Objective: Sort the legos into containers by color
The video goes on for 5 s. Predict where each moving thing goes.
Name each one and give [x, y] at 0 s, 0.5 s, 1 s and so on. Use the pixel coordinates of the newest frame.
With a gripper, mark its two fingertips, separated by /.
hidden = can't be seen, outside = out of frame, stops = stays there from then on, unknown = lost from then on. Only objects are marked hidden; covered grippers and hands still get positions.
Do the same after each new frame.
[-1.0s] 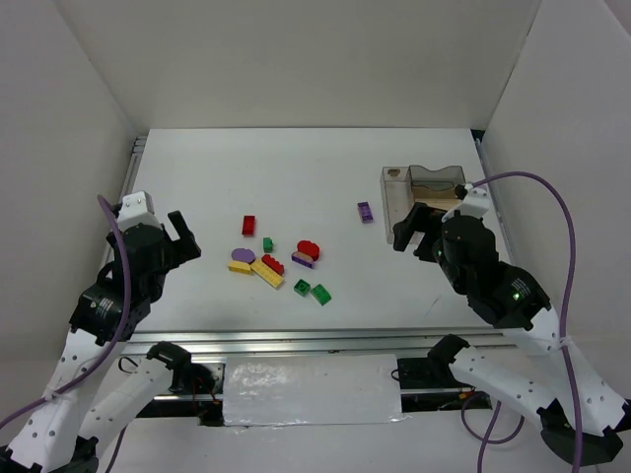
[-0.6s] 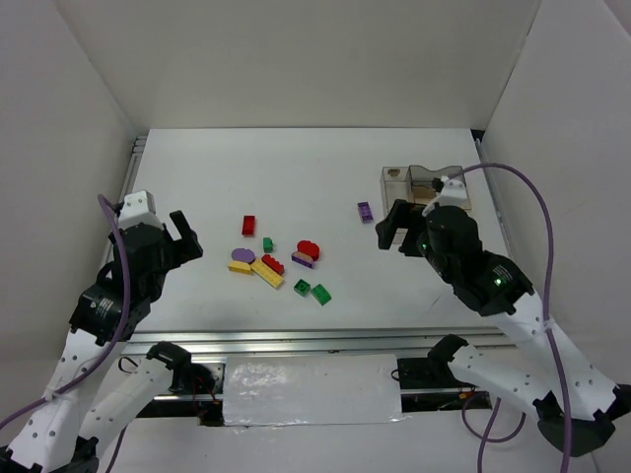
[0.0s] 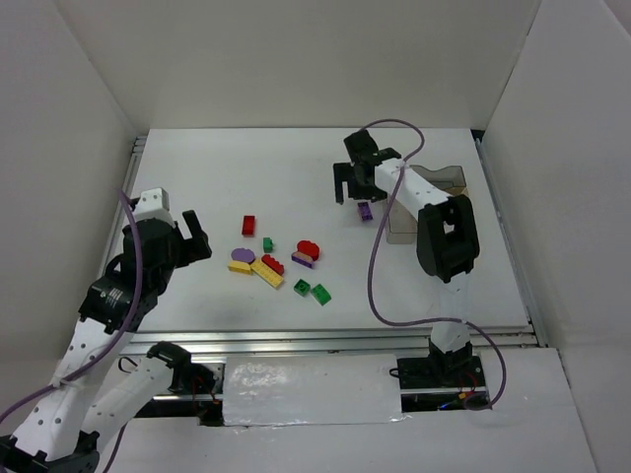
purple rectangular brick: [365, 211] [365, 211] [361, 212] [401, 194] [408, 192] [403, 196] [397, 200] stops
red rounded brick: [309, 249] [309, 249] [309, 249] [309, 249] [309, 249] [309, 249] [309, 249] [309, 249] [309, 247] [310, 239] [297, 232]
purple brick with tan face: [303, 259] [303, 259] [303, 259] [303, 259] [303, 259] [303, 259] [303, 259] [303, 259] [303, 257] [302, 246] [288, 241]
robot's left gripper: [167, 243]/[205, 233] [173, 242]/[210, 234] [175, 241]/[213, 234] [178, 241]/[215, 234] [180, 240]/[217, 235] [179, 240]/[217, 235] [179, 240]/[217, 235] [179, 241]/[217, 235] [179, 241]/[216, 235] [195, 237]/[230, 232] [264, 229]/[284, 222]
robot's right gripper: [342, 202]/[372, 200] [345, 213]/[372, 210] [353, 216]/[364, 215] [398, 184]/[410, 186] [391, 191]/[417, 195] [313, 236]/[341, 225] [295, 251]/[315, 230] [300, 263]/[317, 241] [305, 261]/[319, 244] [306, 252]/[324, 239] [288, 248]/[309, 235]

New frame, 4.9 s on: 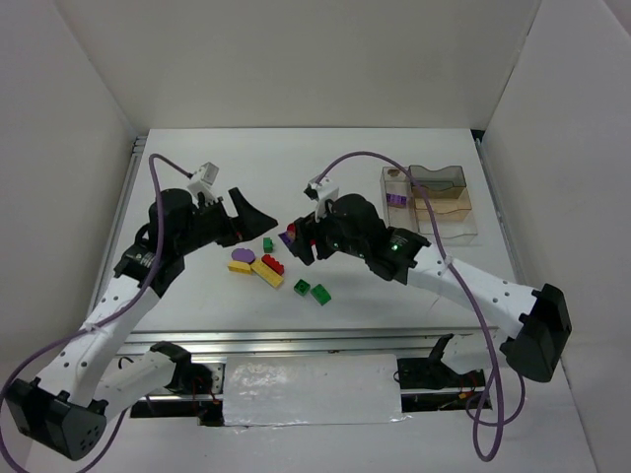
red rounded brick: [297, 233] [299, 231] [299, 230] [300, 230] [310, 246] [312, 249] [400, 228] [450, 222] [451, 228] [451, 230] [451, 233]
purple brick with tan face: [287, 241] [290, 239] hidden hidden [297, 254] [297, 254] [287, 252] [288, 238] [323, 229] [366, 225] [406, 221]
robot's left gripper: [253, 227]/[276, 220] [281, 233]/[294, 229] [282, 235]/[295, 231] [286, 232]/[295, 231] [294, 242]/[298, 248] [295, 243]/[298, 250] [273, 236]/[284, 237] [279, 229]/[289, 229] [309, 196]/[319, 197] [390, 176]/[398, 178] [390, 185]/[412, 194]
robot's right gripper: [291, 245]/[311, 231] [289, 243]/[311, 231] [289, 241]/[312, 230] [286, 242]/[315, 227] [316, 257]/[320, 234] [312, 249]/[313, 241] [424, 212]/[433, 221] [458, 217]/[464, 228] [454, 198]/[468, 222] [455, 184]/[470, 209] [428, 193]/[447, 212]

